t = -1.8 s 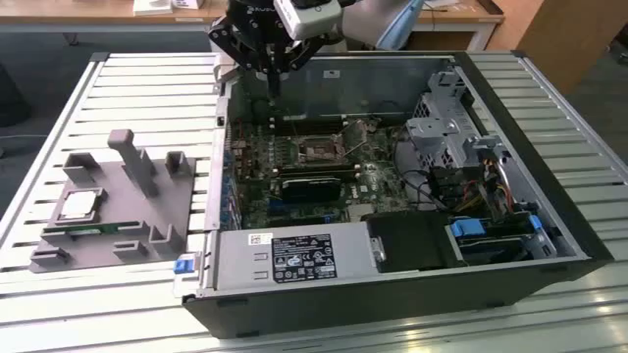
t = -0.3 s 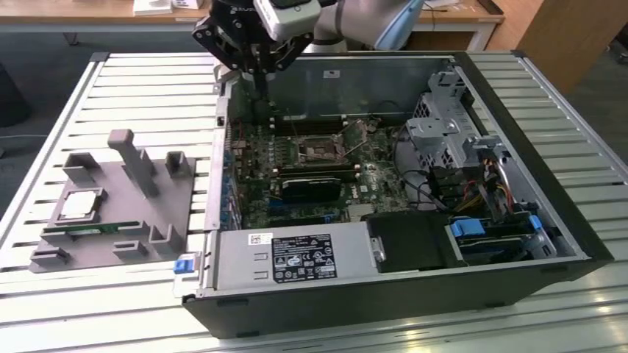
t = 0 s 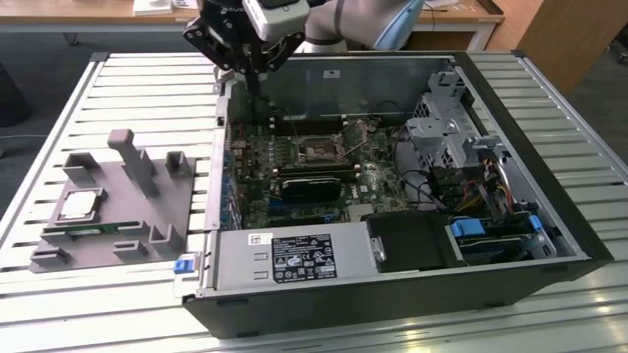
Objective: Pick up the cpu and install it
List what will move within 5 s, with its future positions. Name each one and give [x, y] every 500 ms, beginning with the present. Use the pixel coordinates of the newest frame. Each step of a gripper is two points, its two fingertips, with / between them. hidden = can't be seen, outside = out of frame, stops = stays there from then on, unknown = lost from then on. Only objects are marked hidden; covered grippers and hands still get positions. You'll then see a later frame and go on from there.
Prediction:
gripper: [258, 101]/[257, 101] [242, 102]/[242, 102] [227, 102]/[227, 102] [215, 103]/[214, 103] [202, 103]/[202, 103] [190, 103]/[189, 103] [178, 104]/[177, 104] [163, 104]/[162, 104] [146, 105]/[145, 105] [127, 106]/[127, 106] [111, 106]/[111, 106]

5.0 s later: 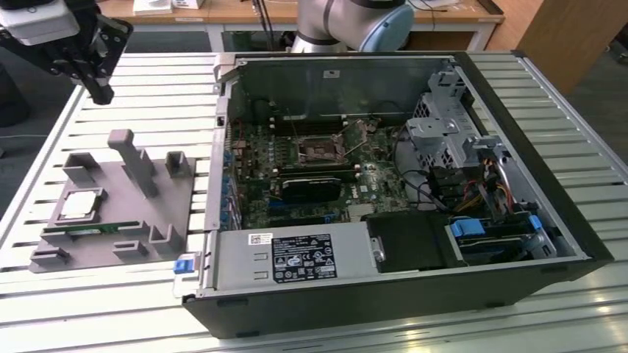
gripper: [111, 106]/[111, 106] [98, 107]/[97, 107] [84, 107]/[84, 107] [70, 108]/[70, 108] [56, 108]/[55, 108] [43, 109]/[43, 109] [31, 109]/[31, 109] [19, 109]/[19, 109] [9, 110]/[8, 110] [3, 110]/[2, 110] [1, 110]/[0, 110]

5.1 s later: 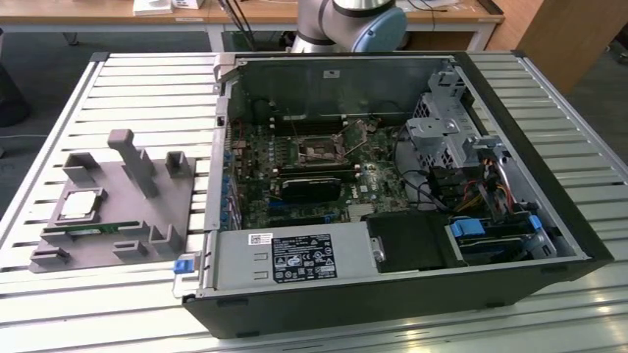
gripper: [1, 110]/[0, 110] [1, 112]/[1, 112] [3, 114]/[3, 114] [5, 116]/[4, 116] [7, 119]/[7, 119] [10, 123]/[10, 123] [13, 127]/[13, 127] [16, 130]/[15, 130] [19, 133]/[18, 133] [21, 137]/[21, 137] [23, 139]/[23, 139]

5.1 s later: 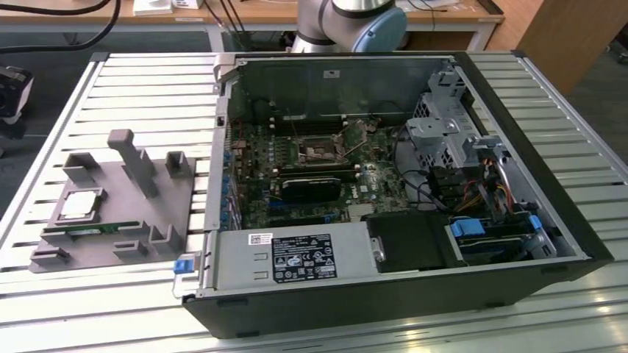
gripper: [24, 140]/[23, 140] [26, 143]/[25, 143] [28, 145]/[27, 145] [30, 148]/[30, 148] [33, 153]/[33, 153] [40, 157]/[39, 157] [47, 162]/[41, 162] [56, 166]/[36, 165] [65, 167]/[27, 166] [69, 167]/[24, 166] [70, 169]/[25, 168]

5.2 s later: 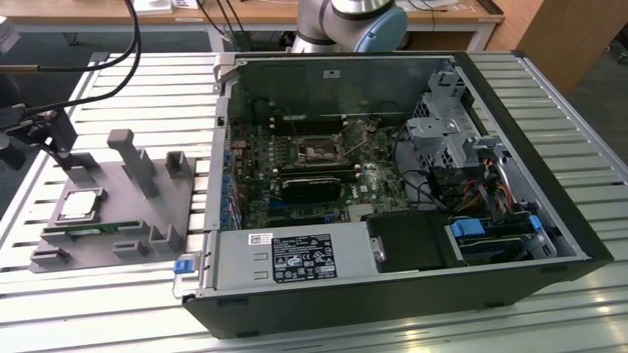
gripper: [71, 170]/[26, 169] [72, 171]/[28, 171] [74, 173]/[30, 172] [75, 175]/[32, 174] [78, 177]/[35, 176] [80, 179]/[37, 178] [82, 181]/[40, 181] [84, 186]/[41, 186] [86, 189]/[44, 190] [88, 191]/[46, 193] [90, 194]/[48, 196]

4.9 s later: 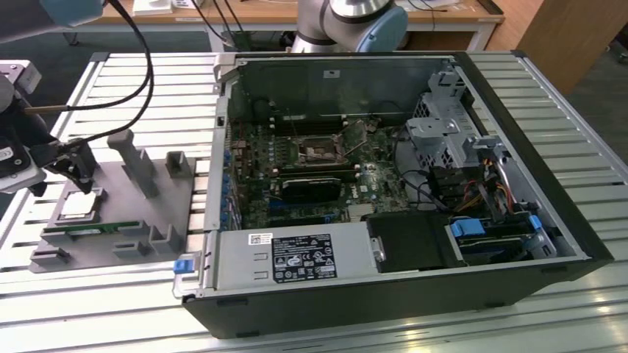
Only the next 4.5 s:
gripper: [90, 193]/[48, 195] [92, 196]/[50, 198] [92, 197]/[51, 200] [93, 198]/[52, 201] [94, 199]/[53, 202] [94, 200]/[53, 203] [93, 201]/[52, 203] [94, 203]/[54, 205] [96, 204]/[56, 207] [99, 205]/[59, 207]

